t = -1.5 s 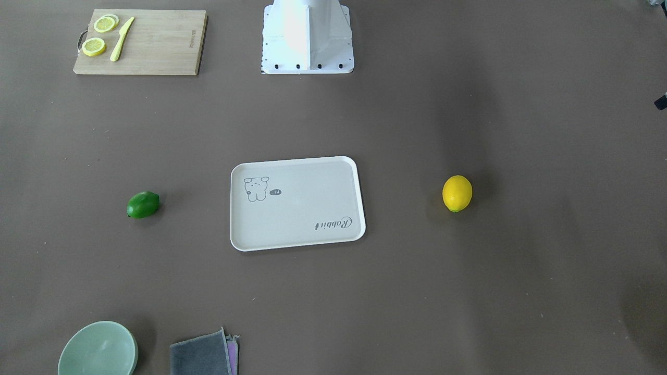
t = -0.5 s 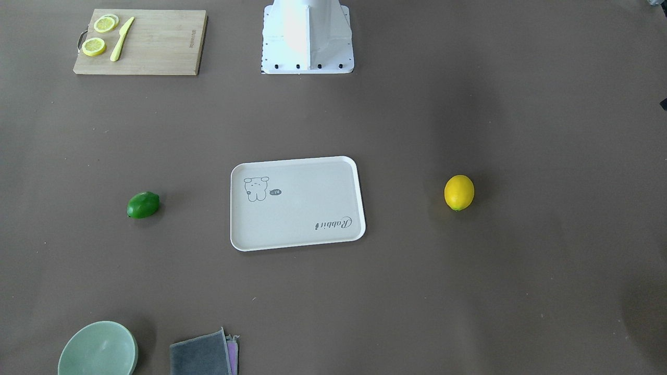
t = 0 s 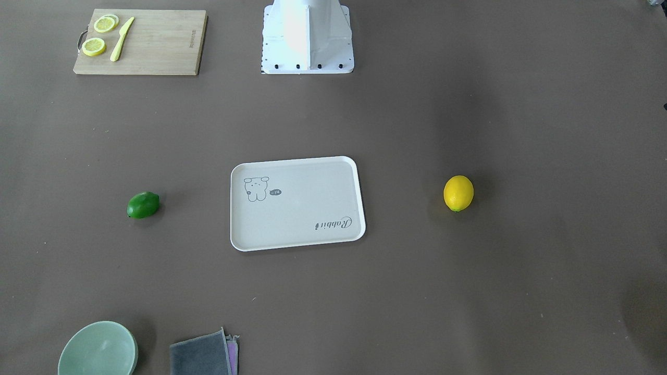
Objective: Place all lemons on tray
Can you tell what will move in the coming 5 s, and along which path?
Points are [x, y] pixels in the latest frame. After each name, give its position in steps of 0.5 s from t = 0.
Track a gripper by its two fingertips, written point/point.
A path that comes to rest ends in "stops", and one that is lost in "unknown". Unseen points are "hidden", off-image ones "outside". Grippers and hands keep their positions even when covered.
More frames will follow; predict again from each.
yellow lemon: [459, 193] [459, 193] [459, 193] [459, 193] [459, 193] [459, 193] [456, 193] [453, 195] [451, 197] stops
robot's left gripper: outside outside outside [639, 148]/[600, 141] [546, 166]/[509, 161] [495, 182]/[460, 176] [481, 191]/[447, 186] [467, 192]/[442, 188] [464, 192]/[439, 189] [466, 197]/[441, 195] [462, 197]/[436, 195]
robot's right gripper: outside outside outside outside [49, 170]/[8, 181] [94, 176]/[54, 186] [116, 174]/[77, 186] [139, 180]/[102, 189] [145, 191]/[112, 185] [149, 200]/[120, 188] [152, 206]/[123, 192]

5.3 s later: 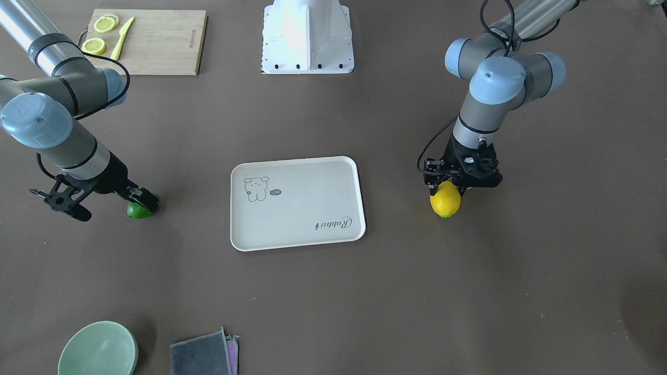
yellow lemon: [445, 199] [411, 198] [377, 196] [343, 195] [340, 195] stops
green lime: [143, 205] [175, 201] [206, 197] [238, 193] [246, 194] [254, 195] stops
robot's left gripper: [460, 196]/[435, 195] [445, 188]/[419, 188] [395, 179]/[369, 179] [356, 188]/[331, 189] [353, 189]/[322, 190] [371, 186]/[334, 187] [469, 180]/[428, 179] [624, 167]/[578, 159] outside/[654, 143] outside outside
robot's right gripper: [154, 209]/[129, 197] [167, 209]/[148, 201] [209, 208]/[189, 202] [250, 193]/[229, 190] [263, 195]/[241, 192] [245, 202]/[210, 197] [125, 207]/[88, 207] outside outside outside outside

